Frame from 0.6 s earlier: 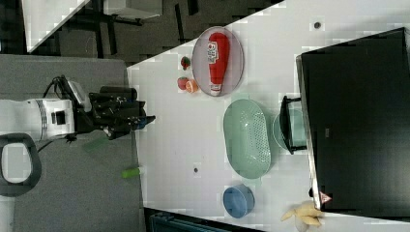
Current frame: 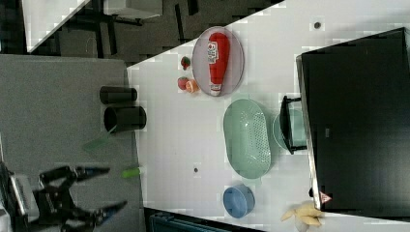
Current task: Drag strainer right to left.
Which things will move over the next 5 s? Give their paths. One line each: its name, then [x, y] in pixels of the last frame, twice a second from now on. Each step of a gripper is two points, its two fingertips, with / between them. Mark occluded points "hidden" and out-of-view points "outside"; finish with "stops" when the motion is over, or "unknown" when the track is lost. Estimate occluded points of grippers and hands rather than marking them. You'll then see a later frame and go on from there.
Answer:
green plastic strainer: [247, 138] [247, 138] [247, 138] [247, 138] [246, 138] [241, 139] [226, 144] [211, 148] [198, 148] [187, 147] [178, 147]
robot gripper: [110, 169]/[127, 203] [161, 152]/[174, 182] [213, 134]/[222, 162] [230, 128]/[237, 155] [238, 125]/[243, 151] [237, 125]/[241, 150] [222, 129]/[226, 153] [207, 133]/[211, 156] [195, 131]/[199, 153] [184, 129]/[189, 151] [175, 132]/[179, 153]

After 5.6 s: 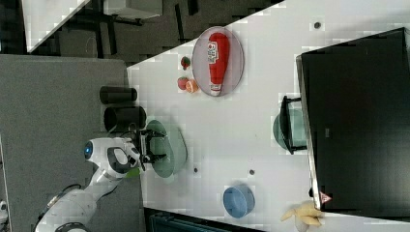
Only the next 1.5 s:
robot gripper: [165, 135]/[167, 155] [162, 142]/[164, 163] [146, 130]/[159, 160] [130, 119]/[154, 156]

